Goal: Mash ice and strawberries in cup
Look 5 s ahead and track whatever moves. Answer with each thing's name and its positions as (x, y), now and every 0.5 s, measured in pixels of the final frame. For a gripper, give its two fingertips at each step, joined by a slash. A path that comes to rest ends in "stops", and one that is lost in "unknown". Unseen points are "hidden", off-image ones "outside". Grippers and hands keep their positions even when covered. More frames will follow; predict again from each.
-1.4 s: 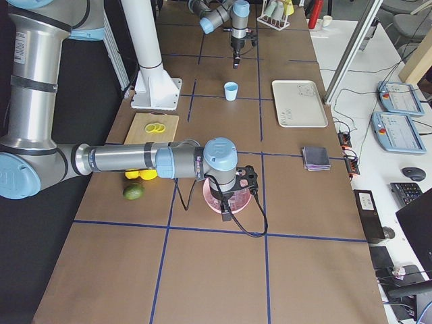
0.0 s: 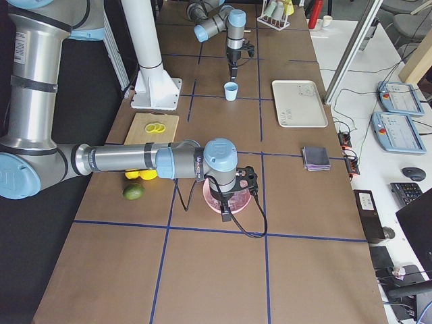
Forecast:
robot's left gripper: (231, 76)/(232, 82) (234, 69)/(234, 77) (240, 44)/(239, 52) (244, 13)/(242, 21) outside/(240, 6) (245, 7)/(244, 13) (243, 21)/(242, 26) (245, 26)/(244, 31) (246, 28)/(245, 33) (245, 31)/(244, 34) (244, 31)/(244, 34)

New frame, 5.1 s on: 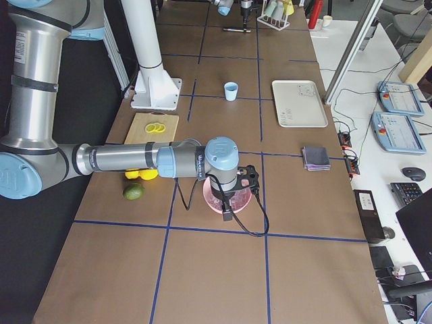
metal muddler: (237, 30) (241, 28) (246, 27) (250, 27) (254, 31) (255, 37) (248, 46) (242, 53) (237, 59) (233, 64) (232, 68)
robot's left gripper: (244, 31)/(244, 34) (245, 31)/(244, 33) (249, 31)/(248, 33) (259, 27)/(257, 29) (268, 24)/(265, 26) (261, 36)/(257, 37) (254, 41)/(250, 42) (242, 47)/(237, 49) (239, 49)/(234, 51) (235, 55)/(230, 57) (233, 60)/(228, 61)

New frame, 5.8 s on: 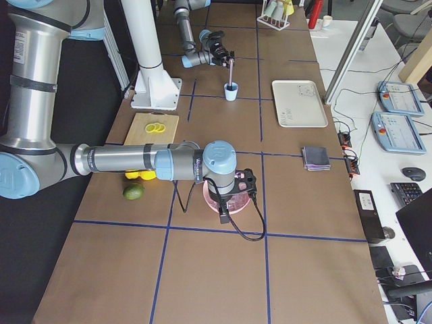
metal muddler: (231, 76) (232, 72) (232, 68) (236, 66) (240, 64) (244, 58) (245, 46) (247, 34) (245, 28) (242, 24) (239, 20)
robot's left gripper: (234, 65)/(229, 67) (234, 65)/(229, 67) (236, 58)/(231, 60) (239, 53)/(234, 55) (244, 56)/(240, 59) (252, 61)/(248, 64) (255, 58)/(251, 61) (257, 40)/(254, 42) (254, 23)/(253, 25) (252, 18)/(252, 21) (247, 19)/(247, 21)

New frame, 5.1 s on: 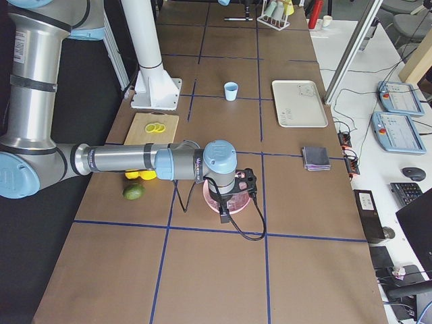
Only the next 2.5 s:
metal muddler: (238, 19) (237, 24) (235, 29) stops
robot's left gripper: (246, 20)/(246, 22) (244, 25)/(244, 27) (242, 27)/(242, 30) (242, 23)/(242, 30) (244, 12)/(242, 18) outside

